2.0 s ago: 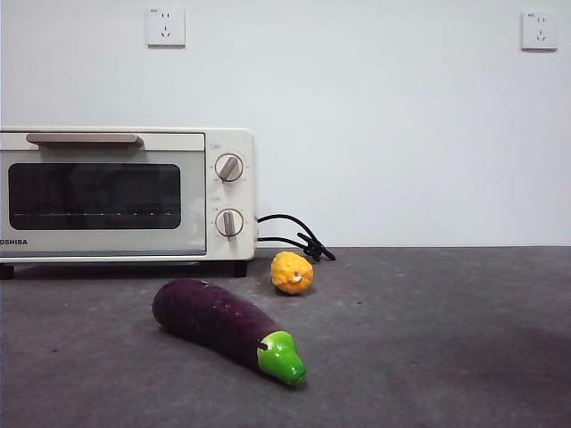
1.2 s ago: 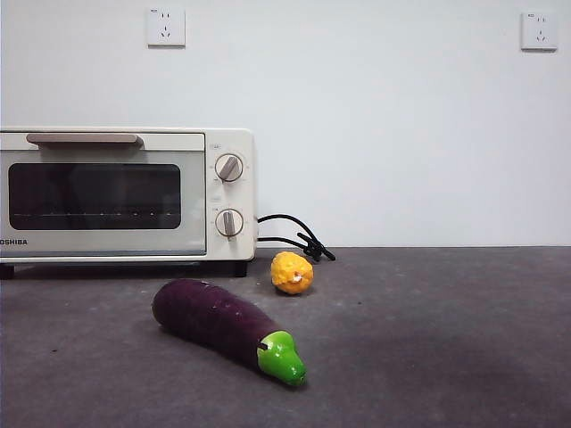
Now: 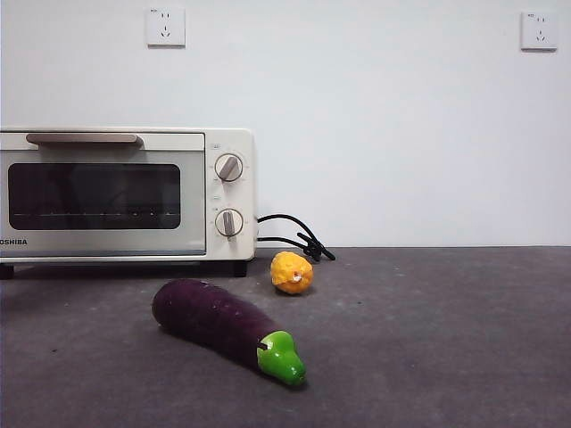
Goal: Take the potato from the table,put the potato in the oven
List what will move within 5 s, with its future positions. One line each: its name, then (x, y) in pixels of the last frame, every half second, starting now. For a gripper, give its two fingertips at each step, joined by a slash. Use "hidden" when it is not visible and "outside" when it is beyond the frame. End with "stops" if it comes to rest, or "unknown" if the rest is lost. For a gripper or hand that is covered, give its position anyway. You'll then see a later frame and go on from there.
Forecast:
oven door with glass window: (103, 193) (103, 193) (103, 193) (103, 193) (103, 193) (103, 193) (101, 194) (98, 197) (94, 212) (92, 220) (84, 255)
left black gripper: outside (41, 30)/(45, 26) (55, 84)/(59, 80) (69, 111)/(73, 107) (71, 124)/(74, 121) (59, 134)/(62, 131) (59, 137)/(62, 134) (55, 153)/(60, 150) (42, 188)/(47, 185) (21, 206)/(27, 204) (2, 223)/(7, 220)

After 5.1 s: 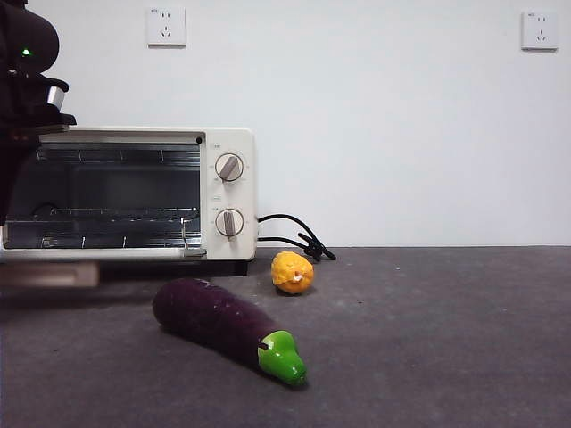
left black gripper: (0, 226)/(4, 222) (20, 177)/(27, 173) outside outside outside outside outside outside outside outside outside
right black gripper: outside outside outside outside outside (7, 19)/(85, 46) (0, 93)/(0, 137) (0, 164)/(0, 203) (0, 218)/(0, 255) (0, 255)/(0, 286) (0, 232)/(0, 257)

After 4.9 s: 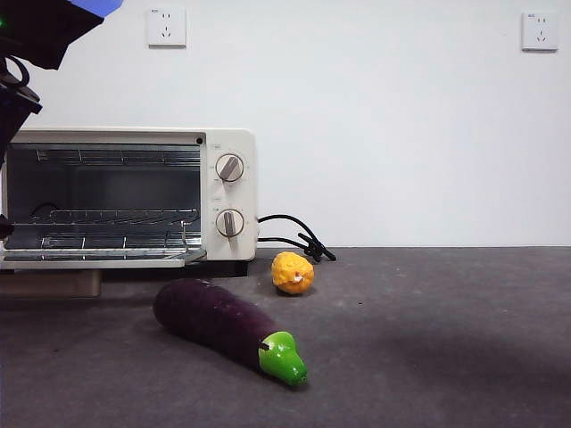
brown potato: hidden hidden (64, 84) (106, 106) (112, 146) (122, 183) (123, 196) stops
right black gripper: (0, 266)/(0, 290) (1, 150)/(2, 175) (37, 78)/(107, 97) (82, 104)/(141, 119) (89, 146)/(144, 158) (98, 185)/(149, 195) (99, 198)/(150, 208) (77, 182)/(150, 200) (72, 188)/(146, 205) (63, 159)/(155, 175) outside

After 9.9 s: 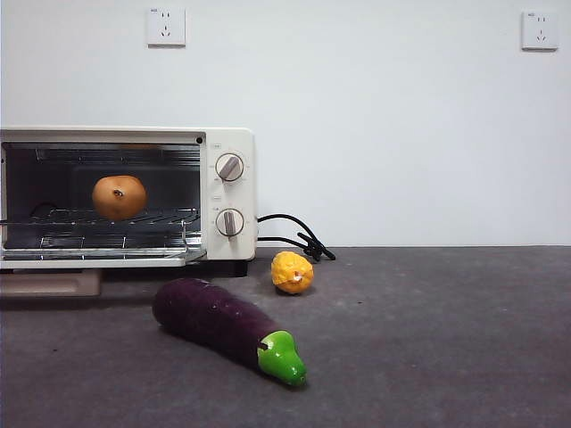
oven door with glass window: (83, 266) (86, 252) (90, 236) (94, 214) (99, 198) (102, 194) stops
brown potato: (120, 198) (122, 194) (124, 190) (129, 185) (134, 186) (138, 190) stops
left black gripper: outside outside outside outside outside (3, 135)/(5, 131) (31, 142)/(34, 138) (93, 126)/(96, 122) (151, 56)/(154, 52) outside outside

